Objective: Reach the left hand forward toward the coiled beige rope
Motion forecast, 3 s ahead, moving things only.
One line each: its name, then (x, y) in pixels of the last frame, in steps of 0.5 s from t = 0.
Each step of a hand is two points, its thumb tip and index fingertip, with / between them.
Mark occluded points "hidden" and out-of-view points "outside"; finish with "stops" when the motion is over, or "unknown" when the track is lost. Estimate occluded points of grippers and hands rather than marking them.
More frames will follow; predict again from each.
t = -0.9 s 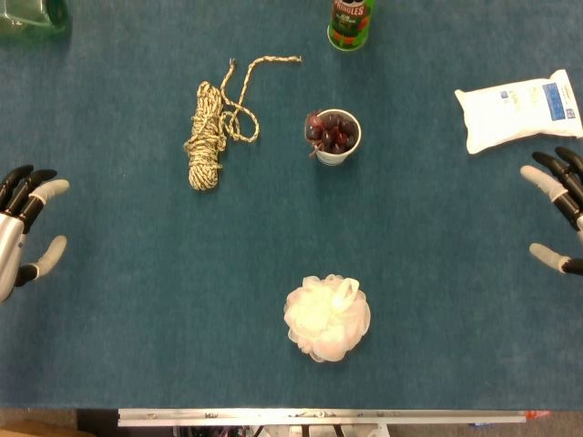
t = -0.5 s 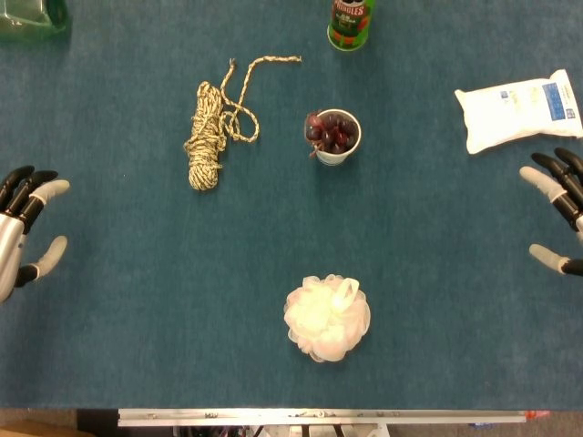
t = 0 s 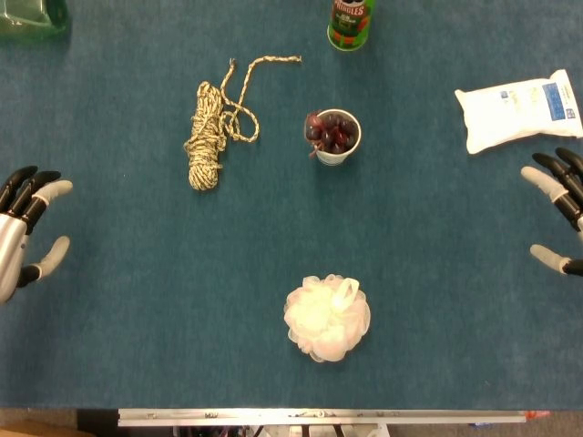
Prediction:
left hand: (66, 239)/(70, 185) (65, 236)/(69, 183) (43, 222)/(65, 181) (40, 229)/(64, 166) (67, 241)/(97, 178) (128, 228)/(169, 169) (163, 231)/(212, 173)

